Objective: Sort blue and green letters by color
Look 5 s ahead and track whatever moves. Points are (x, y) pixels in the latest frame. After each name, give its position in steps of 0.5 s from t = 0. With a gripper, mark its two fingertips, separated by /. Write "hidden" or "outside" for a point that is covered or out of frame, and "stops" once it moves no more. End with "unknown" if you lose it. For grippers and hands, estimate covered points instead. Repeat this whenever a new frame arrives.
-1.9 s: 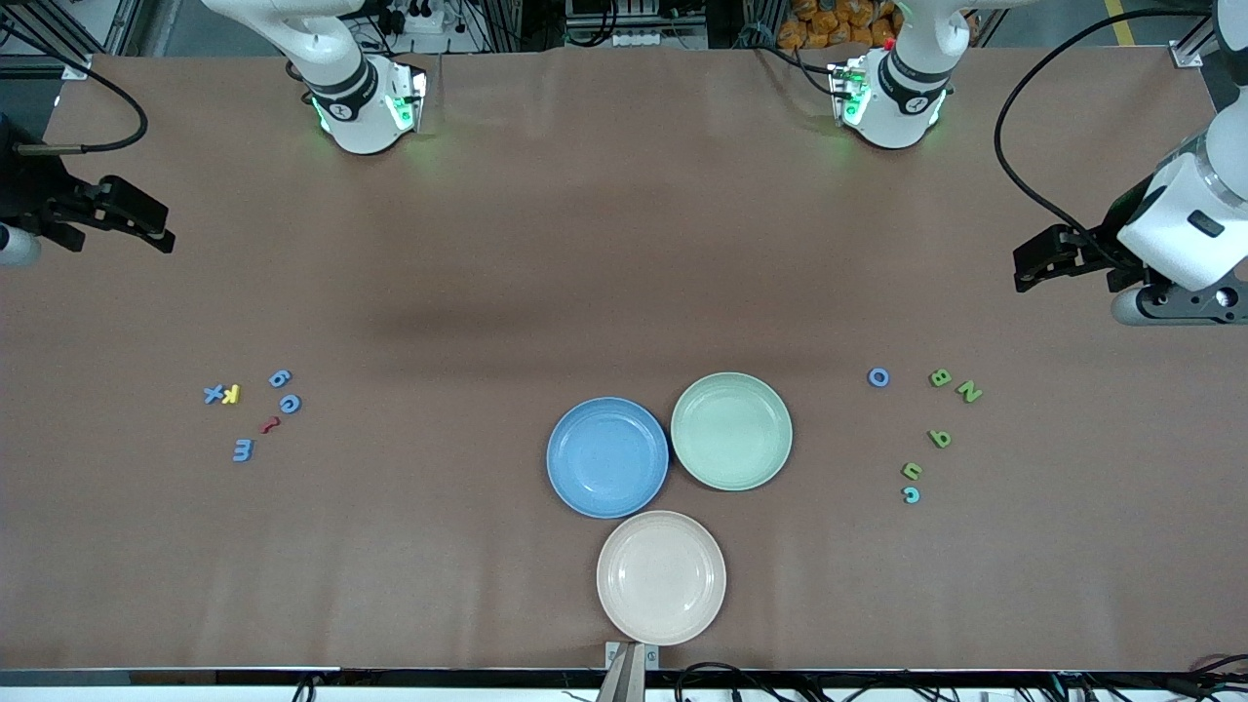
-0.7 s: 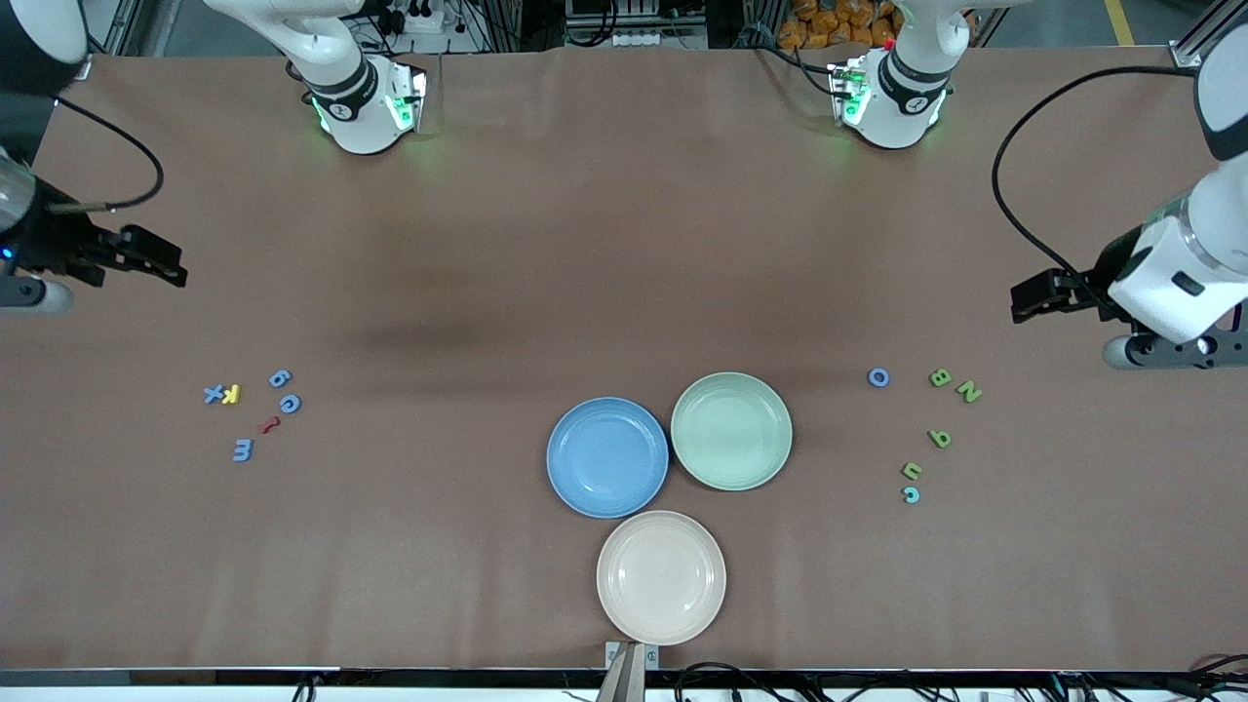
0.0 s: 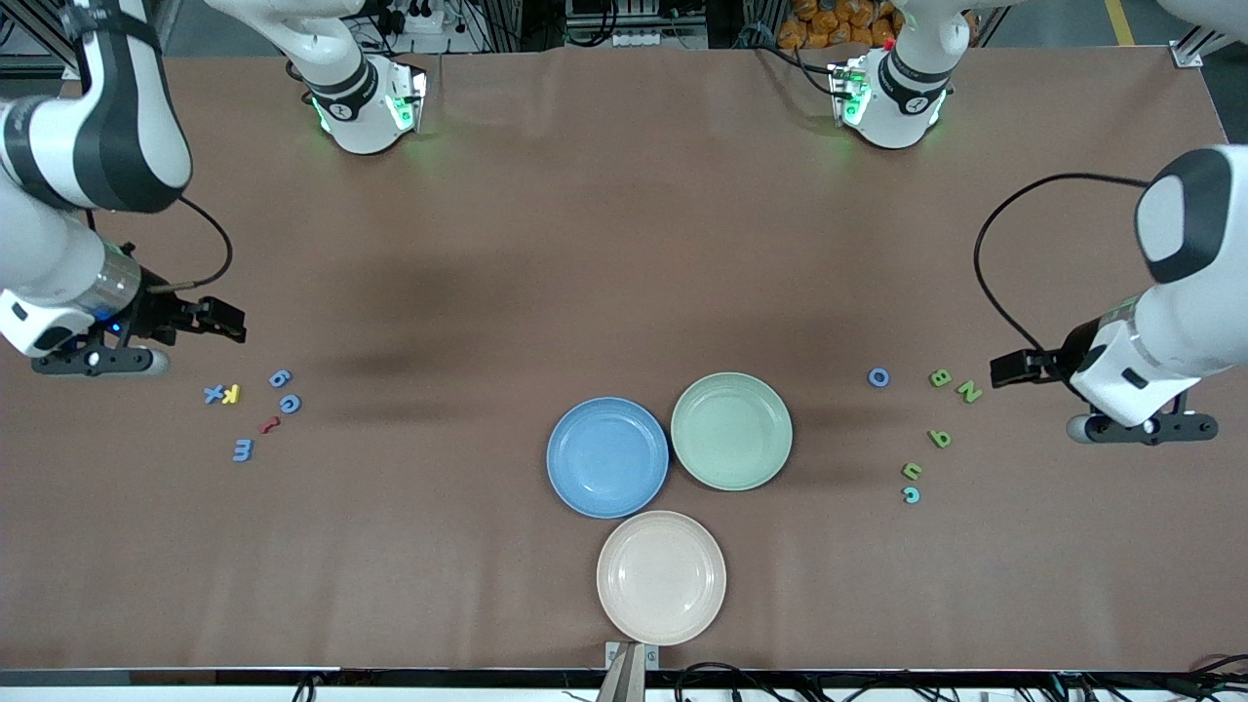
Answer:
blue letter G: (291, 404) (291, 404) (291, 404) (291, 404) (291, 404) (291, 404) (292, 405) (306, 406) (373, 398) (423, 390) hidden
robot's left gripper: (996, 381)/(1064, 379) (959, 393)/(1020, 392) (944, 404)/(995, 395) (921, 402)/(966, 383) (924, 393)/(965, 371) (927, 387)/(965, 365) (925, 385)/(960, 363) (935, 380)/(948, 371) (928, 388)/(943, 380) (866, 400)/(880, 390) (791, 405)/(805, 394)
robot's right gripper: (176, 339)/(240, 337) (208, 375)/(263, 376) (241, 392)/(291, 395) (259, 395)/(306, 399) (265, 396)/(311, 402) (266, 396)/(311, 401) (282, 401)/(301, 404) (295, 398)/(313, 400) (359, 392)/(378, 397) (453, 376)/(471, 384) (522, 375)/(537, 387)

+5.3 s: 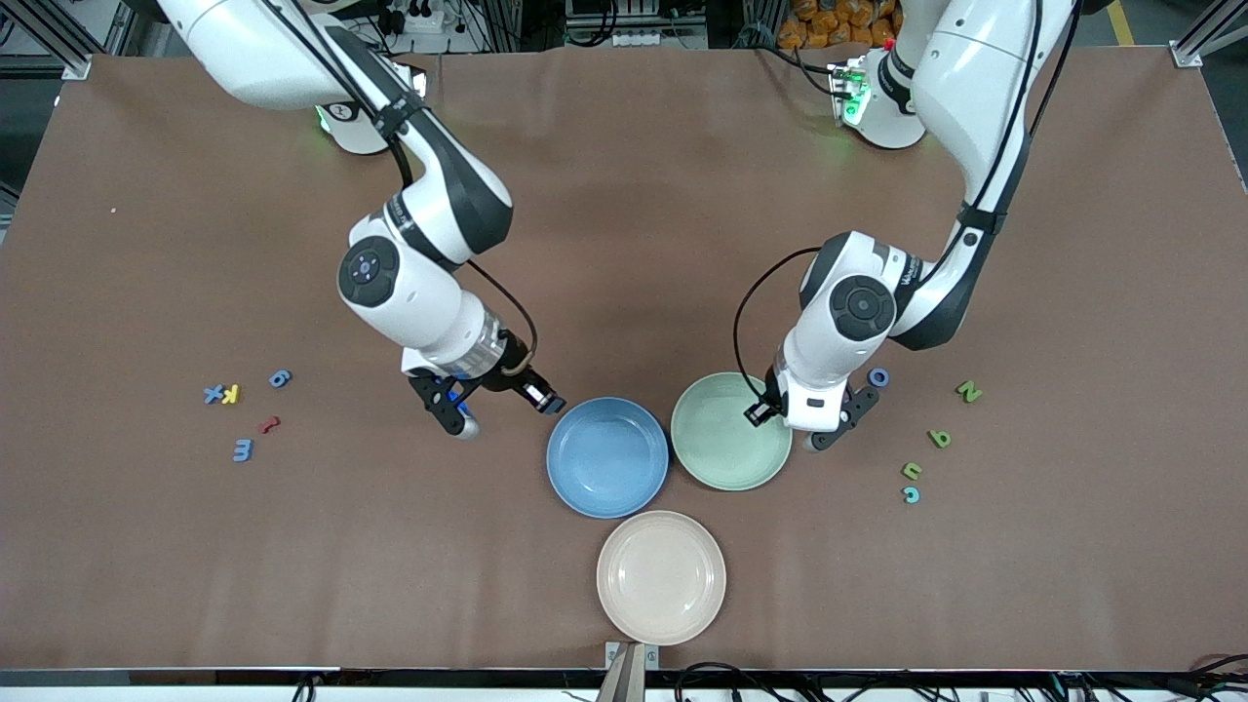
blue letter G: (554, 406) (580, 420) (583, 430) stops
green letter B: (755, 419) (744, 437) stops
green letter N: (969, 392) (969, 392) hidden hidden (969, 392) (969, 392) (969, 392) (970, 392) (970, 393) (946, 397) (884, 402)
robot's left gripper: (757, 418)/(771, 405) (748, 431)/(785, 399) (824, 426)/(871, 405) (910, 414)/(964, 423) (968, 401)/(1014, 436) (969, 389)/(1008, 428) (959, 380)/(997, 419) (958, 377)/(990, 408) (968, 387)/(981, 400) (951, 389)/(968, 399) (877, 400)/(896, 404)
robot's right gripper: (547, 390)/(561, 405) (574, 399)/(590, 420) (547, 394)/(580, 430) (457, 400)/(497, 428) (368, 388)/(412, 409) (312, 379)/(354, 396) (269, 369)/(311, 385) (259, 366)/(300, 383) stops

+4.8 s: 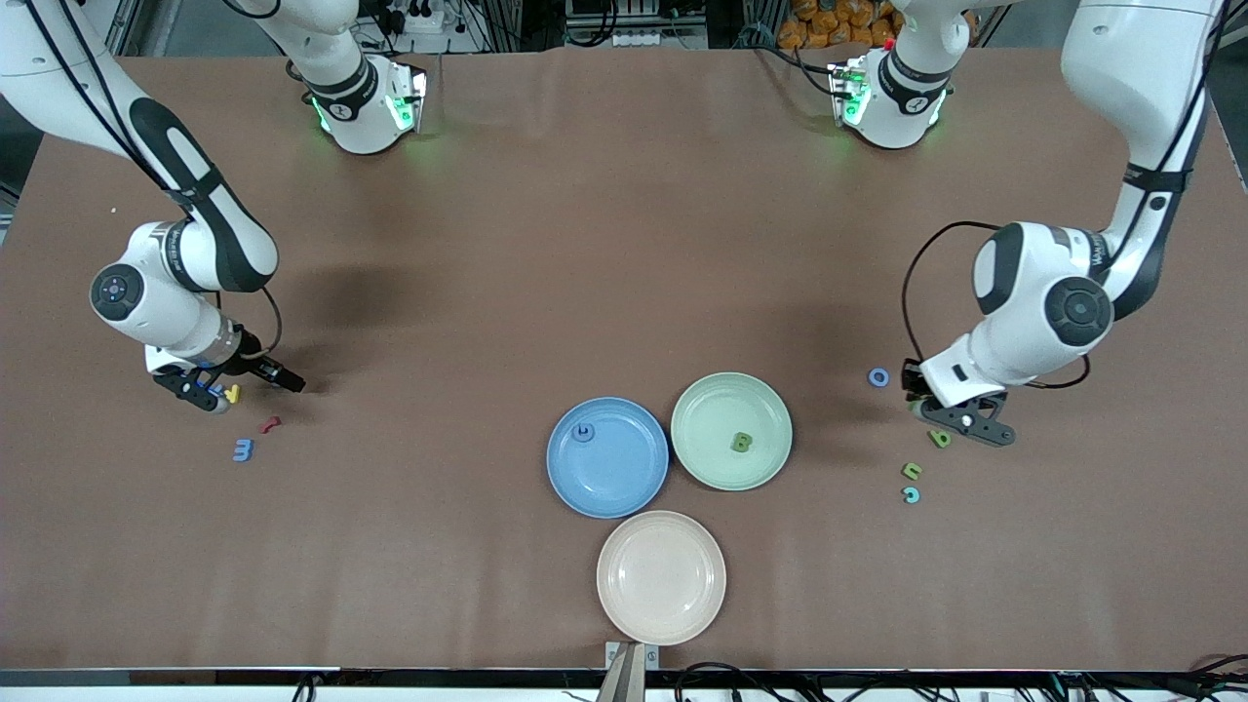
blue lowercase letter g: hidden hidden hidden hidden hidden hidden (376, 404) (442, 410) (519, 418) (589, 424) (603, 433)
green letter N: (917, 398) (845, 407) (765, 404) (739, 413) stops
robot's left gripper: (914, 396)/(932, 403) (839, 404)/(858, 405) (765, 404)/(783, 402) (736, 411)/(758, 406) (766, 419)/(820, 415) (846, 430)/(901, 439) (901, 423)/(955, 440) (914, 426)/(966, 443) (926, 427)/(977, 445) (920, 426)/(971, 444) (921, 430)/(956, 441)
robot's right gripper: (261, 365)/(298, 386) (260, 365)/(298, 384) (256, 367)/(296, 385) (258, 369)/(294, 384) (266, 379)/(279, 383) (285, 389)/(298, 393) (342, 405)/(356, 410) (426, 404)/(438, 412) (509, 403)/(519, 414) (594, 407)/(602, 419) (586, 397)/(610, 434)

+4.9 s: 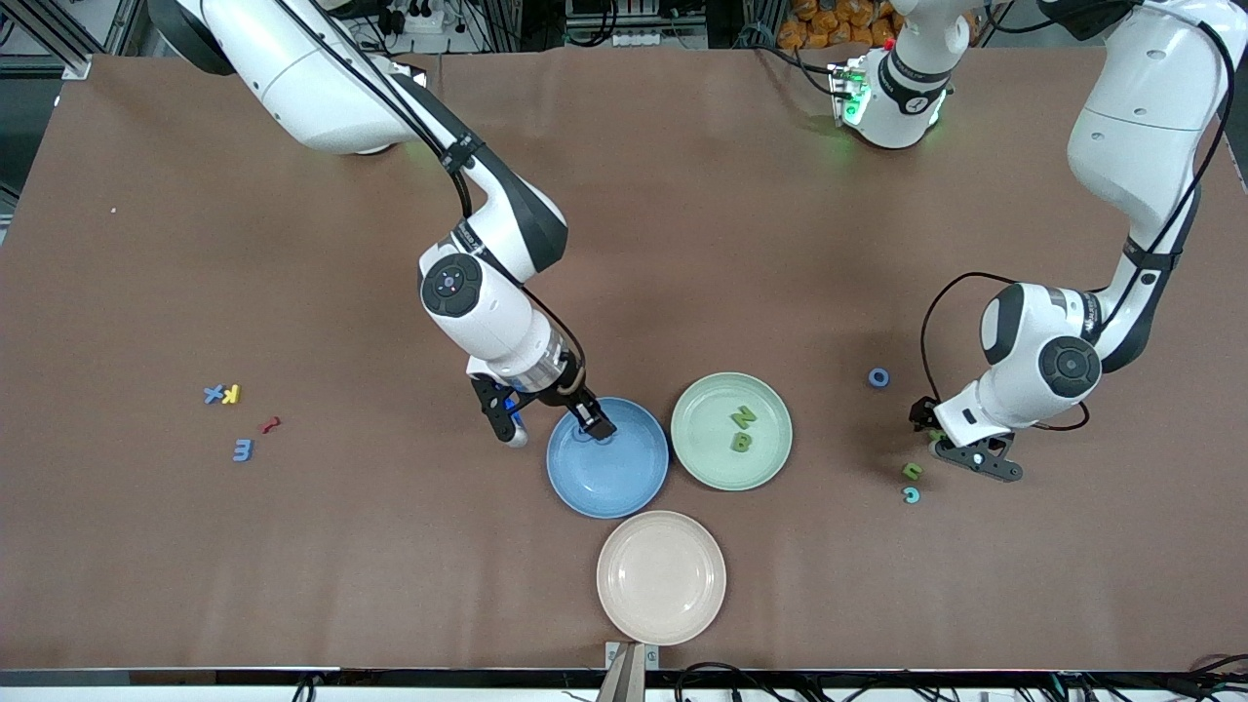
green letter P: (940, 437) (939, 438) (931, 442) (857, 443) (776, 425) (743, 428) (723, 429) stops
robot's left gripper: (919, 427)/(963, 442) (929, 434)/(950, 441) (921, 442)/(942, 448) (848, 440)/(870, 442) (770, 421)/(792, 420) (742, 415)/(779, 411) (805, 436)/(860, 436) (865, 442)/(920, 455) (893, 443)/(945, 463) (889, 453)/(939, 475) (890, 460)/(938, 483)
robot's right gripper: (591, 401)/(610, 430) (521, 390)/(556, 427) (420, 406)/(466, 429) (336, 422)/(387, 432) (239, 440)/(294, 433) (197, 454)/(252, 441) (222, 451)/(272, 440) (222, 450)/(272, 441) (228, 447)/(276, 445) (221, 449)/(270, 447) (224, 451)/(266, 450)

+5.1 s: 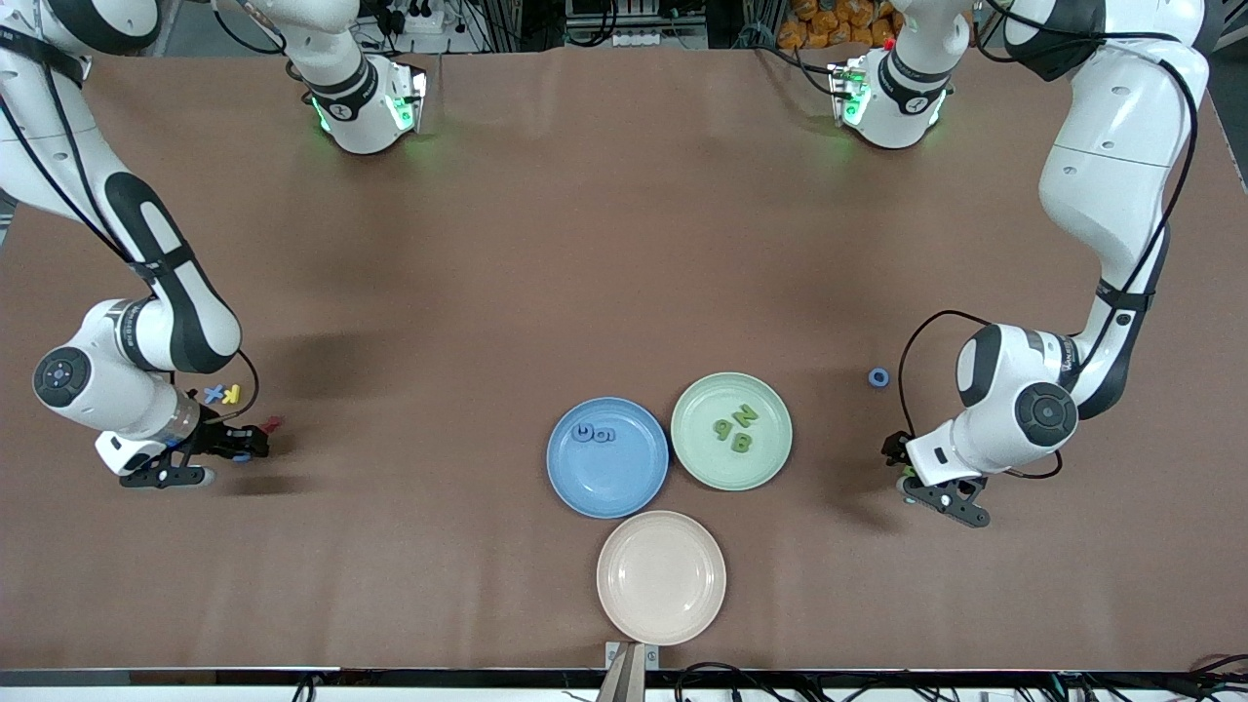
blue letter E: (242, 449) (246, 450) (272, 448) (354, 431) (460, 408) (537, 413) (591, 431) (629, 443) (640, 445) stops
green letter U: (911, 470) hidden hidden hidden hidden (764, 435) stops
robot's left gripper: (891, 461)/(936, 482) (902, 471)/(916, 478) (906, 471)/(921, 477) (859, 456)/(876, 459) (780, 432)/(795, 431) (759, 430)/(798, 425) (798, 440)/(853, 438) (897, 454)/(955, 455) (978, 435)/(1040, 435) (983, 398)/(1046, 393) (1016, 338)/(1086, 333)
robot's right gripper: (230, 453)/(263, 451) (234, 455)/(248, 454) (262, 455)/(276, 454) (351, 432)/(364, 435) (461, 403)/(472, 411) (550, 406)/(558, 417) (589, 418)/(598, 431) (570, 413)/(595, 454) (494, 413)/(531, 448) (378, 411)/(424, 432) (274, 414)/(324, 422)

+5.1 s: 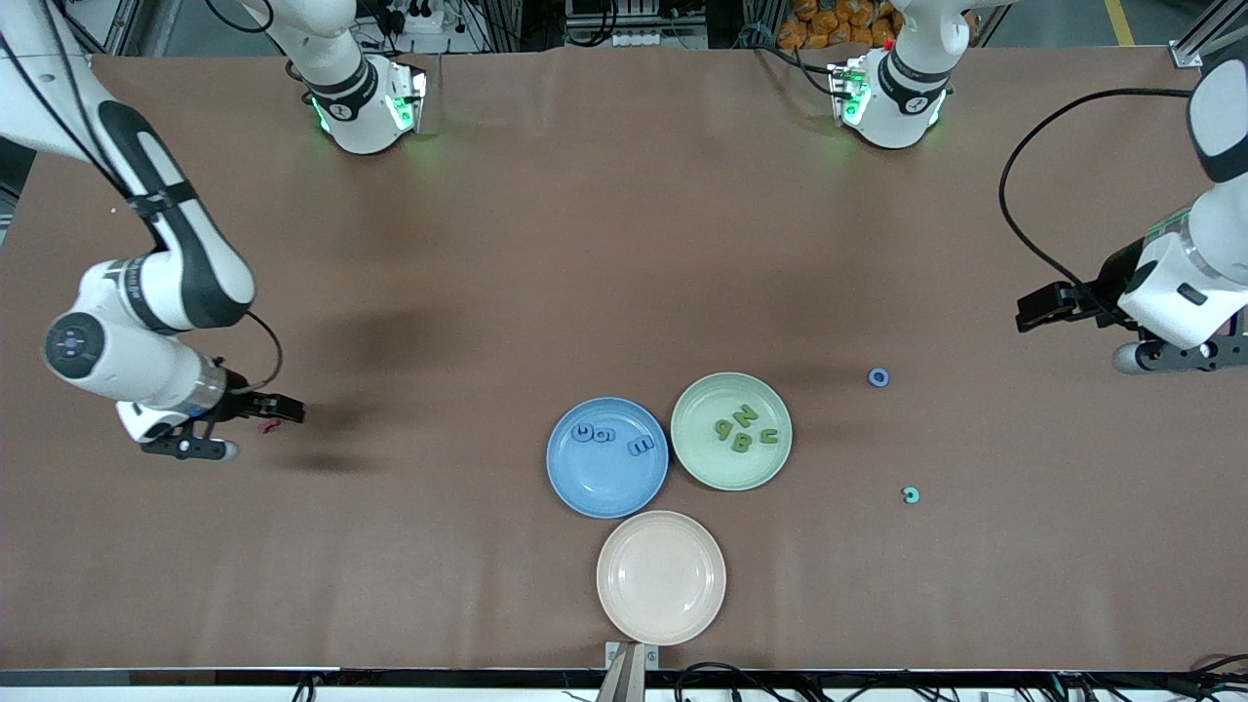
robot's left gripper: (1023, 325)/(1095, 320) (1051, 287)/(1130, 282) (1053, 271)/(1133, 267) (1053, 271)/(1134, 267) (1055, 277)/(1136, 272) (1055, 282)/(1135, 278) (1049, 288)/(1128, 284) stops
robot's right gripper: (247, 412)/(296, 416) (204, 398)/(251, 396) (229, 398)/(273, 395) (259, 403)/(301, 400) (197, 397)/(242, 388) (173, 402)/(220, 386) (176, 402)/(224, 386) (181, 400)/(230, 388) (188, 398)/(236, 387) (191, 397)/(236, 387) (202, 398)/(220, 393)

